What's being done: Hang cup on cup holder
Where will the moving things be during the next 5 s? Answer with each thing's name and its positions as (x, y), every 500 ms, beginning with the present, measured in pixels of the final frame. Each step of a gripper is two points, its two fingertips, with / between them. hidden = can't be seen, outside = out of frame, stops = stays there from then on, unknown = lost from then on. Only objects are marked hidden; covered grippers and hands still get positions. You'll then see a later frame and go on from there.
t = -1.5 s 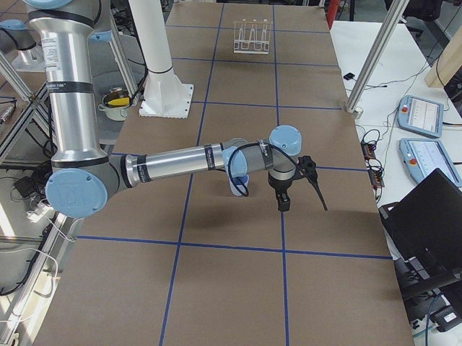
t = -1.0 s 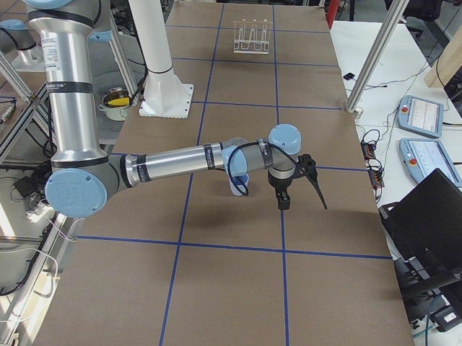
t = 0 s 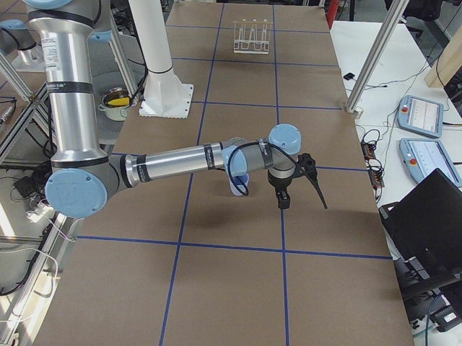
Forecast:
light blue cup: (239, 183) (239, 183) (239, 183) (239, 183) (239, 183) (239, 183) (239, 183) (239, 183) (239, 183) (244, 165) (252, 130)
robot's right gripper: (274, 184)/(281, 206) (274, 182)/(281, 204) (272, 179)/(280, 201) (269, 177)/(276, 198) (260, 170)/(267, 191) (243, 174)/(249, 194) (238, 177)/(243, 197) (236, 180)/(242, 198) (236, 186)/(239, 197) (239, 180)/(239, 181) (254, 136)/(254, 137)

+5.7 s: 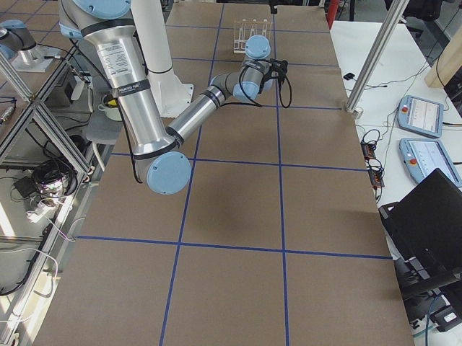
light blue cup: (265, 79) (260, 67) (256, 55) (252, 45) (251, 42) (250, 39) (246, 36) (243, 34) (240, 34) (238, 33) (237, 33)
robot's left gripper: (272, 15)/(275, 15) (270, 31)/(274, 27) (263, 37)/(267, 29) (258, 42)/(261, 34) (253, 45)/(259, 33) (251, 39)/(258, 24) (246, 38)/(253, 22) (240, 38)/(248, 22) (235, 39)/(243, 22) stops
robot's right gripper: (261, 85)/(261, 86) (256, 73)/(256, 74) (249, 59)/(249, 60) (247, 54)/(247, 55) (247, 49)/(246, 50) (245, 46)/(244, 47) (243, 44)/(242, 45) (236, 41)/(235, 42) (235, 41)/(234, 42) (231, 40)/(231, 41) (231, 40)/(230, 41)

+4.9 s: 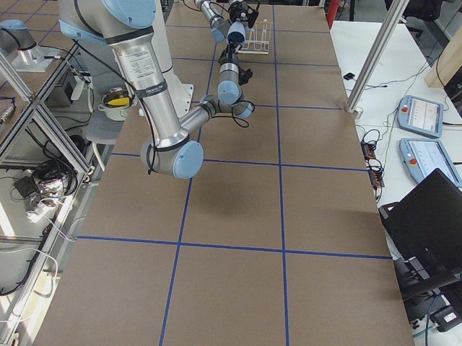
light blue cup: (236, 33) (239, 30) (243, 27) (248, 25) (259, 22) (269, 20) (273, 19) (270, 20) (266, 21) (264, 24) (264, 29)
robot's left gripper: (234, 38)/(241, 22) (234, 37)/(240, 24) (233, 34)/(239, 21) (248, 24)/(253, 12) (266, 17)/(269, 8) (273, 15)/(274, 12) (271, 10)/(271, 11) (264, 6)/(263, 10) (264, 12)/(263, 18) (265, 16)/(264, 22) (264, 21)/(263, 27)
robot's right gripper: (231, 40)/(230, 41) (232, 39)/(229, 42) (241, 42)/(231, 55) (249, 70)/(244, 88) (270, 106)/(271, 127) (280, 144)/(285, 166) (287, 173)/(297, 194) (287, 173)/(299, 193) (280, 168)/(293, 187) (278, 168)/(290, 188) (276, 168)/(289, 187)

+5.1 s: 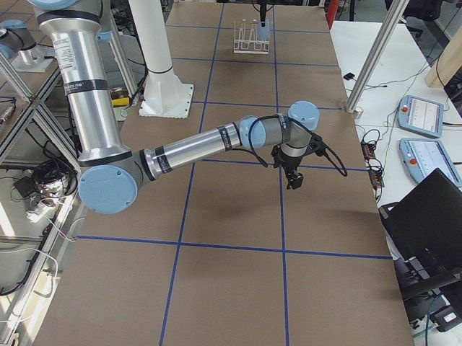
light blue cup: (263, 30) (263, 35) (262, 40) stops
robot's left gripper: (264, 22)/(263, 27) (264, 25)/(263, 31) (264, 23)/(262, 31) (265, 7)/(261, 15) outside/(258, 2) stops
robot's right gripper: (276, 168)/(288, 187) (275, 166)/(287, 185) (276, 163)/(289, 182) (278, 165)/(291, 184) (275, 178)/(285, 200) (271, 186)/(281, 208) (270, 186)/(279, 208) (270, 184)/(280, 205) stops

